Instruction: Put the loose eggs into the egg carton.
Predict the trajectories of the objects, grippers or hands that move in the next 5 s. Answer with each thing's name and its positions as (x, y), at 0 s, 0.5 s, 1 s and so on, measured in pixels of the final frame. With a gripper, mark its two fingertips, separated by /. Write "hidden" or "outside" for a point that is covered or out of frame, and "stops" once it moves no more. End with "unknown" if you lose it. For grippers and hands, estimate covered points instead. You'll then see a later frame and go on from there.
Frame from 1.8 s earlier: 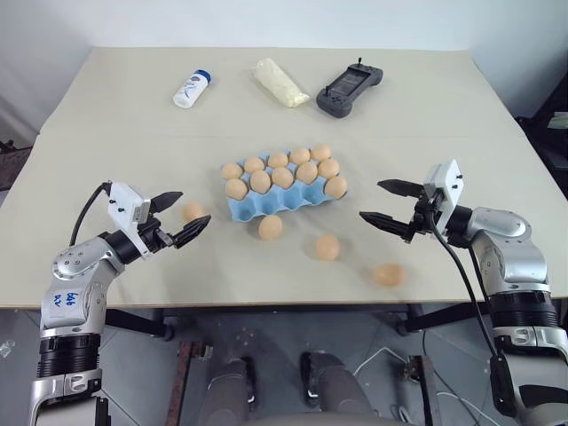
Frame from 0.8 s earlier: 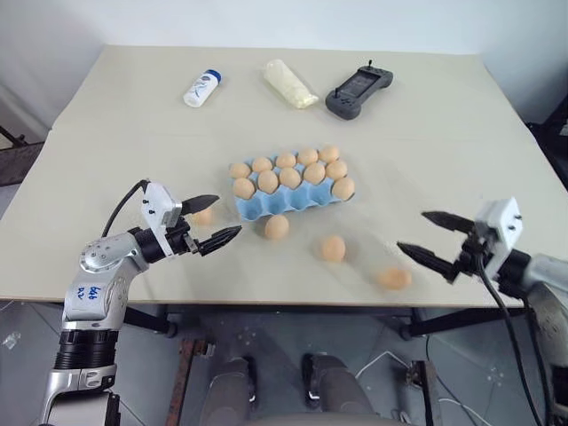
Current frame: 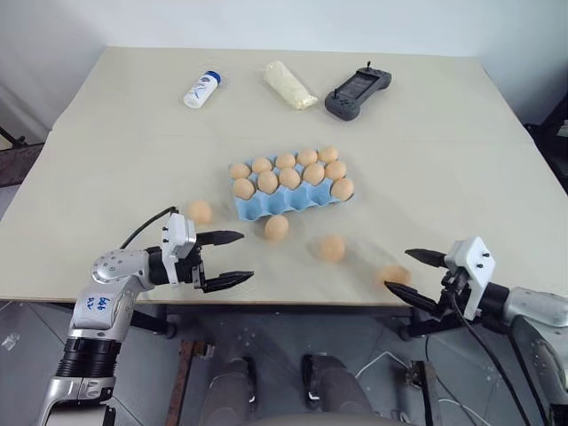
brown egg: (394, 277) (381, 239) (368, 201) (339, 185) (315, 187) (313, 192) stops
brown egg: (332, 248) (332, 248) (331, 248) (331, 248) (330, 248) (328, 248) (328, 248) (329, 249) (330, 249) (325, 244) (312, 224)
left gripper: (245, 235)/(255, 272) (242, 231)/(254, 268) (240, 227)/(253, 264) (239, 222)/(255, 258) (239, 218)/(257, 253) (236, 217)/(254, 253) (230, 220)/(249, 254) (226, 225)/(246, 258) (224, 229)/(244, 262) stops
right gripper: (405, 251)/(383, 282) (388, 219)/(367, 244) (372, 187)/(352, 206) (343, 173)/(323, 189) (320, 168)/(300, 189) (341, 182)/(323, 214) (378, 217)/(365, 251) (366, 223)/(354, 258) (333, 225)/(322, 259) (321, 225)/(311, 254) (308, 200)/(295, 231)

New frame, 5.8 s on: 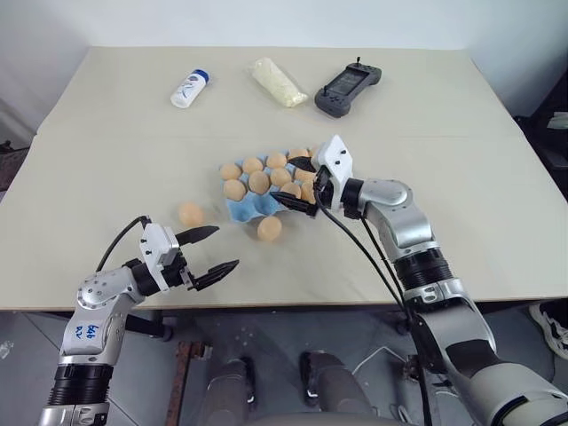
brown egg: (269, 229) (271, 228) (271, 228) (275, 228) (277, 227) (280, 228) (286, 230) (288, 220) (281, 183) (274, 200) (272, 202)
brown egg: (191, 215) (193, 214) (193, 215) (198, 213) stops
left gripper: (219, 227)/(240, 260) (205, 225)/(226, 256) (193, 232)/(217, 262) (221, 203)/(250, 231) (258, 193)/(295, 213) (272, 216)/(310, 231) (275, 220)/(305, 231) (275, 212)/(300, 219) (269, 172)/(296, 179) (263, 177)/(304, 189) (240, 188)/(280, 202)
right gripper: (288, 161)/(269, 193) (343, 189)/(332, 223) (382, 217)/(372, 250) (370, 209)/(362, 243) (363, 202)/(358, 237) (363, 203)/(361, 239) (365, 205)/(362, 240) (367, 206)/(363, 241) (368, 204)/(364, 237) (369, 201)/(364, 235) (365, 196)/(361, 230)

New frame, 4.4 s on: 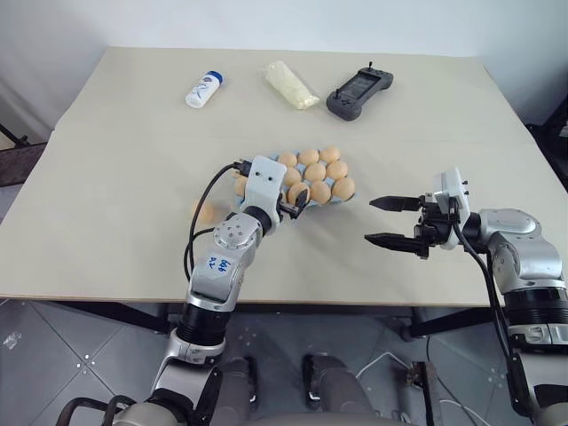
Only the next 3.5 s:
brown egg: (202, 211) (201, 212) (201, 213) (203, 212) (202, 211) (199, 208) (234, 186) (248, 202)
left gripper: (265, 178)/(307, 189) (252, 177)/(293, 191) (190, 233)/(227, 247) (183, 227)/(219, 236) (188, 213)/(219, 219) (189, 198)/(216, 202) (230, 173)/(253, 188) (248, 169)/(274, 195)
right gripper: (369, 202)/(364, 236) (367, 197)/(362, 231) (360, 190)/(359, 225) (358, 192)/(357, 227) (356, 192)/(354, 227) (354, 193)/(352, 226) (356, 194)/(352, 228) (358, 199)/(353, 232)

